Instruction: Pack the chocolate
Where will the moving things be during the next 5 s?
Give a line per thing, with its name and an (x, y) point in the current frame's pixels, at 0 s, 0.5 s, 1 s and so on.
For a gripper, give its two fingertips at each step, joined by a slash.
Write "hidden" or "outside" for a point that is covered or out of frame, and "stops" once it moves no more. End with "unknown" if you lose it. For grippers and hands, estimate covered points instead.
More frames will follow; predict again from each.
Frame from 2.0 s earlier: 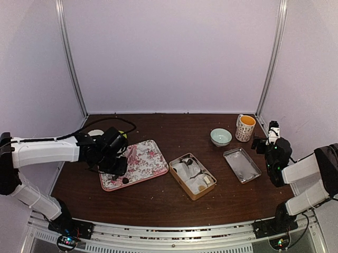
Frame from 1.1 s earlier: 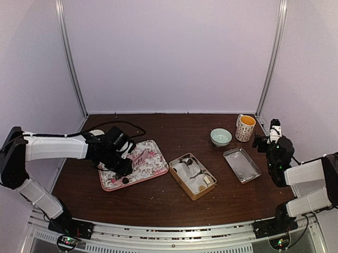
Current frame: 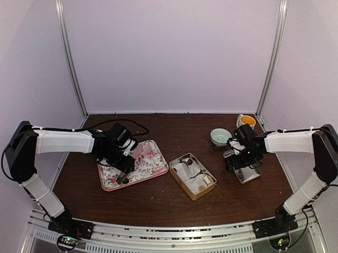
pink tongs: (134, 161) (124, 161) stops
bear-print tin lid: (242, 165) (242, 165) (242, 165) (242, 165) (243, 164) (238, 151) (219, 114) (206, 50) (193, 44) (175, 54) (171, 58)
robot's left gripper: (125, 165)/(133, 169) (116, 152)/(127, 156) (105, 144)/(116, 148) (102, 144)/(113, 148) (102, 145)/(113, 149) (102, 145)/(115, 150) (120, 138)/(131, 144) (140, 100)/(138, 97) (139, 83)/(124, 77) (150, 86)/(136, 79) (145, 81)/(142, 80)
robot's right gripper: (227, 168)/(242, 163) (228, 167)/(236, 164) (228, 167)/(233, 165) (229, 167)/(232, 165) (231, 165)/(231, 165) (235, 155)/(235, 155) (222, 115)/(222, 115) (227, 42)/(227, 42) (218, 39)/(218, 39) (196, 48)/(196, 48) (193, 57)/(187, 56)

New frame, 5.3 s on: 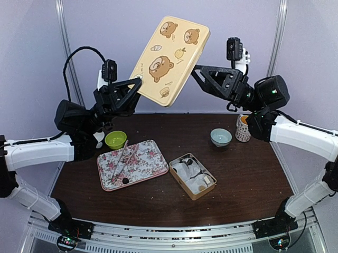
bear-print tin lid: (169, 61) (175, 99) (177, 134) (179, 146) (180, 146) (185, 147) (198, 149) (217, 144) (229, 148) (232, 152) (233, 156)
robot's left gripper: (144, 82)/(141, 81) (152, 106)/(151, 105) (151, 138)/(151, 139) (153, 145)/(152, 146) (153, 145)/(152, 147) (150, 130)/(153, 136) (150, 126)/(158, 131) (162, 142)/(169, 143) (172, 147)/(175, 149) (171, 160)/(172, 160) (164, 165)/(164, 165)
robot's right gripper: (203, 68)/(191, 67) (221, 96)/(224, 91) (214, 136)/(219, 130) (209, 146)/(212, 140) (208, 143)/(208, 140) (209, 147)/(210, 146) (215, 156)/(216, 158) (230, 151)/(232, 153) (247, 156)/(249, 157) stops

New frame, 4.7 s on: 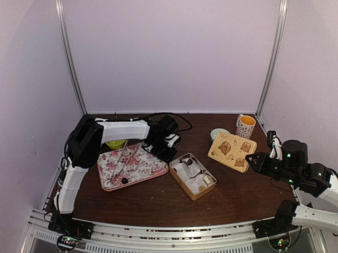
pink tongs: (123, 161) (120, 162) (116, 163) stops
pink floral tray: (132, 165) (128, 166) (124, 167) stops
round dark chocolate: (125, 181) (119, 182) (114, 183) stops
bear-print tin lid: (232, 152) (234, 161) (239, 175) (240, 189) (237, 192) (236, 176) (241, 161) (211, 151) (199, 152) (199, 159) (200, 164)
yellow tin box: (193, 177) (193, 177) (193, 177) (193, 177) (193, 177) (192, 172) (201, 171) stops
robot's left gripper: (170, 162)/(170, 162) (160, 167)/(160, 167) (164, 156)/(164, 156) (171, 155)/(171, 155) (176, 157)/(176, 157) (169, 168)/(169, 168) (178, 172)/(178, 172) (170, 152)/(175, 154) (161, 147)/(172, 148) (169, 156)/(178, 156) (173, 166)/(180, 165)
robot's right gripper: (246, 157)/(248, 158) (245, 159)/(247, 160) (251, 171)/(254, 171) (254, 185)/(256, 184) (251, 185)/(254, 184) (246, 170)/(249, 169) (253, 158)/(255, 157) (233, 143)/(235, 143) (217, 151)/(219, 152) (218, 157)/(219, 158) (220, 164)/(221, 165)

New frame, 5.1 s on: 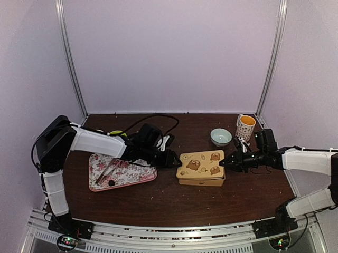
robot's left gripper: (175, 165)/(182, 165) (179, 166)/(183, 166) (181, 167)/(185, 167) (181, 166)/(184, 167) (184, 165)/(186, 165) (187, 165)/(189, 165) (187, 165)/(190, 165) (187, 165)/(190, 165) (178, 158)/(184, 158) (172, 157)/(179, 157) (177, 160)/(182, 159)
robot's right gripper: (220, 164)/(221, 165) (221, 164)/(222, 165) (227, 168)/(233, 170) (226, 172)/(234, 174) (222, 174)/(229, 176) (221, 173)/(225, 176) (221, 176)/(224, 177) (221, 175)/(227, 178) (221, 159)/(230, 163) (219, 159)/(225, 164) (219, 158)/(222, 162)

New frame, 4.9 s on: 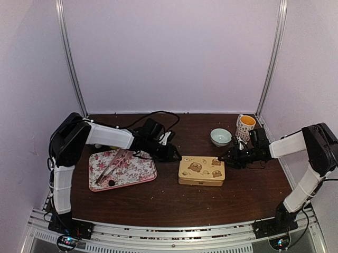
robot's left gripper: (175, 161)/(181, 160) (180, 159)/(184, 158) (180, 160)/(186, 159) (175, 160)/(182, 161) (180, 184)/(186, 184) (177, 172)/(183, 171) (172, 170)/(179, 169) (180, 170)/(189, 169) (182, 174)/(190, 172) stops
robot's right gripper: (219, 158)/(223, 163) (219, 156)/(222, 159) (219, 157)/(225, 162) (214, 145)/(220, 149) (211, 155)/(216, 159) (209, 182)/(213, 185) (209, 181)/(214, 185) (209, 184)/(215, 188) (206, 183)/(210, 187) (206, 185)/(208, 187) (208, 182)/(211, 185)

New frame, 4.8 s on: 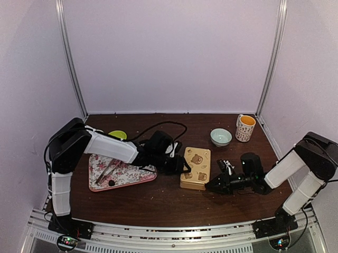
bear-print tin lid: (195, 166) (197, 166) (197, 166) (197, 166) (197, 166) (197, 166) (197, 166) (196, 173) (195, 177) stops
yellow tin box: (195, 170) (197, 170) (197, 170) (197, 170) (197, 170) (197, 170) (197, 170) (196, 176) (195, 180) stops
robot's left gripper: (183, 172)/(191, 171) (181, 171)/(190, 172) (189, 169)/(189, 169) (190, 171)/(190, 171) (188, 179)/(188, 179) (185, 148)/(185, 148) (187, 149)/(187, 149) (183, 152)/(183, 152) (186, 154)/(186, 154) (192, 158)/(192, 158) (187, 155)/(187, 155)
robot's right gripper: (206, 186)/(207, 187) (210, 170)/(214, 172) (210, 177)/(210, 177) (207, 173)/(207, 173) (208, 175)/(208, 175) (212, 150)/(212, 150) (208, 144)/(208, 144) (199, 150)/(199, 150) (203, 148)/(203, 148) (206, 159)/(206, 159) (209, 154)/(209, 154)

